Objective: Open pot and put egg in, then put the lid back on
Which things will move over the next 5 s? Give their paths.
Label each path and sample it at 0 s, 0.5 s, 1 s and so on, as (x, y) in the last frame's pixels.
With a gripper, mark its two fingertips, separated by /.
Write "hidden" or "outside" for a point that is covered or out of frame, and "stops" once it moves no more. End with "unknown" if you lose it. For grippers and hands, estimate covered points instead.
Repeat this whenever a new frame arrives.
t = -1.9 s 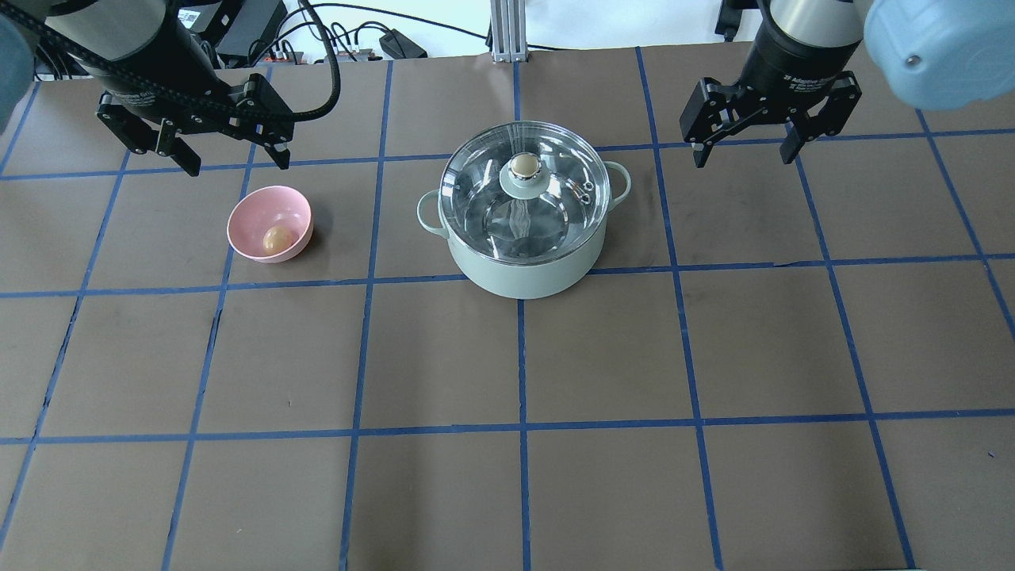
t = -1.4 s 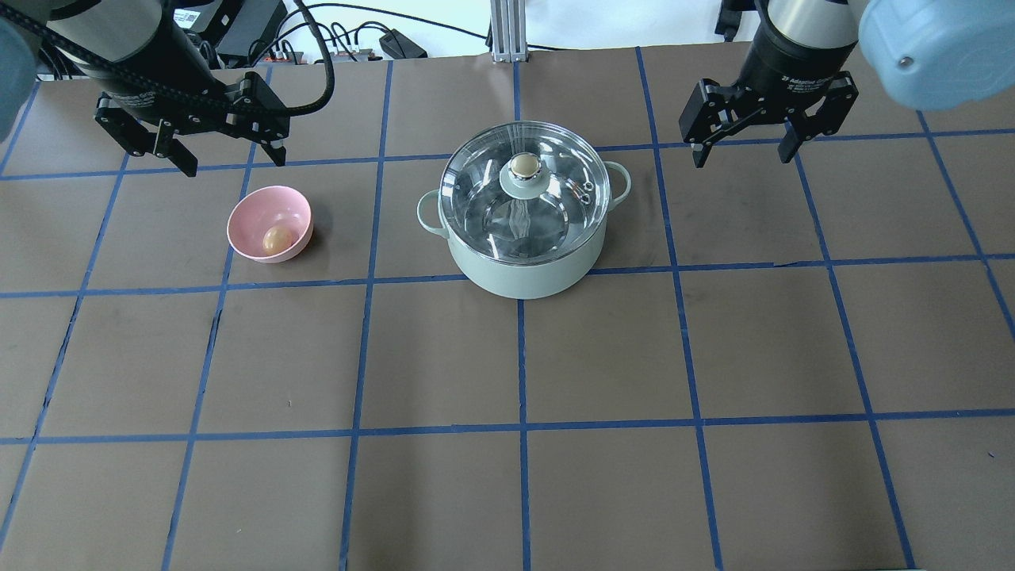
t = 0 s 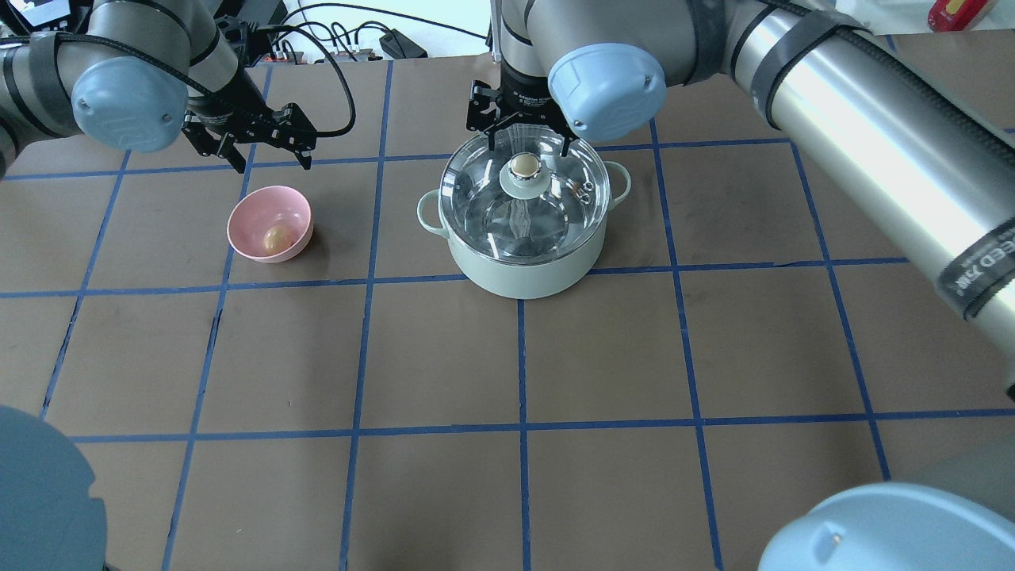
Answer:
brown egg: (278, 239) (278, 239) (278, 239) (278, 239) (275, 240) (271, 239) (264, 229) (305, 211) (409, 187) (471, 174) (488, 172)
glass pot lid with knob: (525, 192) (525, 192) (525, 192) (525, 192) (520, 193) (532, 176) (607, 148) (724, 136) (791, 140) stops
robot's left gripper: (246, 169)/(306, 165) (220, 192)/(278, 191) (232, 208)/(285, 208) (246, 234)/(296, 234) (252, 240)/(296, 240) (262, 242)/(288, 242) (248, 227)/(275, 226) (276, 210)/(306, 206) (397, 191)/(428, 184) (455, 180)/(486, 174) (476, 174)/(506, 168)
robot's right gripper: (491, 140)/(557, 148) (485, 174)/(547, 181) (484, 173)/(547, 179) (483, 168)/(543, 174) (494, 175)/(529, 179) (497, 158)/(532, 162) (579, 121)/(616, 120) (719, 123)/(753, 116) (775, 131)/(808, 122) stops

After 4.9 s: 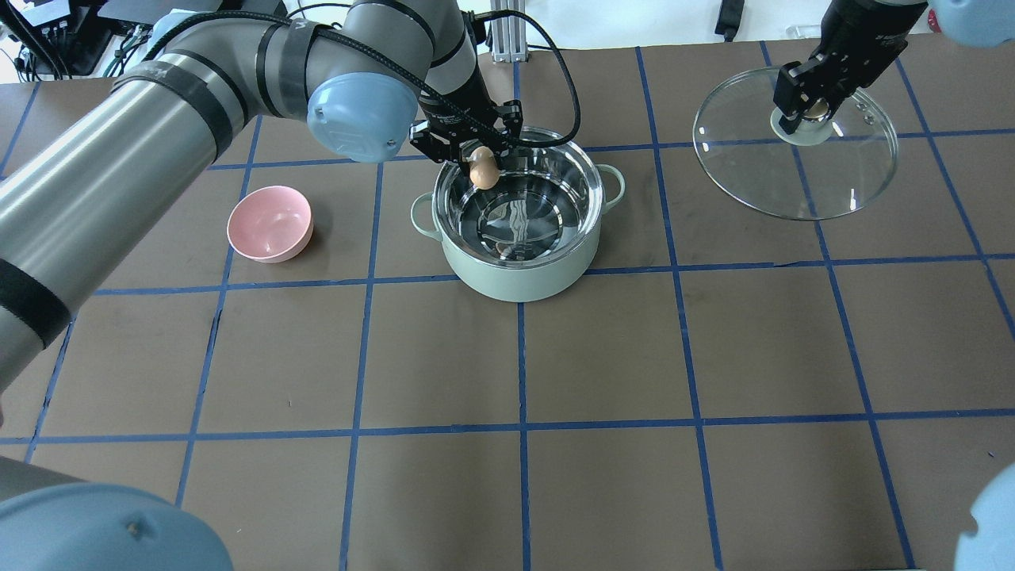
brown egg: (484, 168) (500, 182) (504, 195) (513, 196) (518, 200) (521, 206) (522, 211) (525, 213) (532, 215) (543, 215) (553, 216)
glass pot lid with knob: (796, 143) (798, 143) (798, 143) (804, 144) (807, 144) (805, 144) (799, 143) (796, 143) (794, 143) (792, 143) (742, 147)
robot's left gripper: (470, 171)/(500, 165) (485, 186)/(514, 181) (490, 198)/(518, 193) (502, 199)/(529, 192) (506, 205)/(533, 198) (508, 210)/(534, 203) (509, 217)/(535, 210) (507, 219)/(538, 210) (498, 220)/(545, 206) (487, 188)/(545, 171) (427, 157)/(495, 150)
robot's right gripper: (778, 136)/(810, 126) (779, 136)/(811, 126) (779, 136)/(811, 126) (779, 138)/(811, 128) (792, 139)/(823, 125) (784, 138)/(817, 126) (780, 137)/(813, 127) (779, 137)/(812, 127) (777, 136)/(809, 126) (777, 136)/(810, 126) (747, 132)/(781, 126)

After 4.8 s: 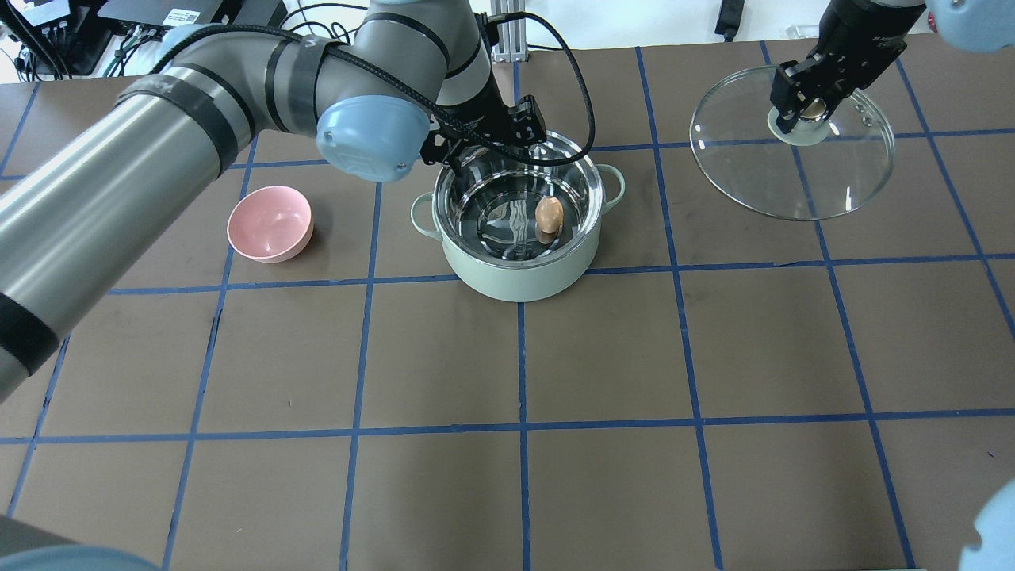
glass pot lid with knob: (791, 143) (693, 152) (594, 161) (538, 178) (509, 193) (513, 199) (515, 201) (515, 201) stops
robot's left gripper: (464, 172)/(527, 159) (358, 149)/(434, 146) (238, 155)/(323, 166) (230, 159)/(315, 172) (243, 151)/(324, 162) (255, 157)/(335, 165) (257, 156)/(337, 165) (254, 137)/(338, 150) (259, 145)/(344, 159) (263, 131)/(347, 138) (207, 121)/(291, 121)
robot's right gripper: (775, 135)/(808, 126) (692, 127)/(728, 123) (581, 138)/(618, 136) (502, 157)/(538, 157) (483, 172)/(518, 171) (488, 182)/(523, 181) (491, 187)/(525, 185) (491, 187)/(525, 185) (491, 186)/(524, 183) (488, 178)/(522, 175) (488, 176)/(521, 173)

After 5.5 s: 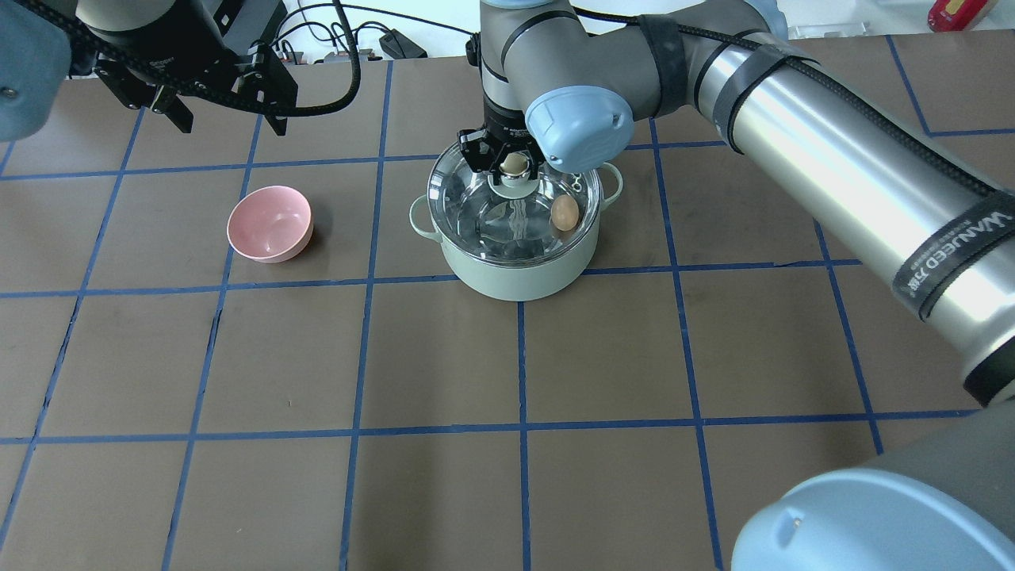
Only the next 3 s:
robot's left gripper: (196, 127)/(281, 129) (189, 143)/(276, 145) (212, 145)/(295, 145) stops
robot's right gripper: (490, 176)/(523, 172) (490, 174)/(524, 170) (487, 172)/(529, 167) (489, 157)/(554, 152) (526, 137)/(591, 136) (588, 117)/(654, 119) (699, 112)/(774, 108)

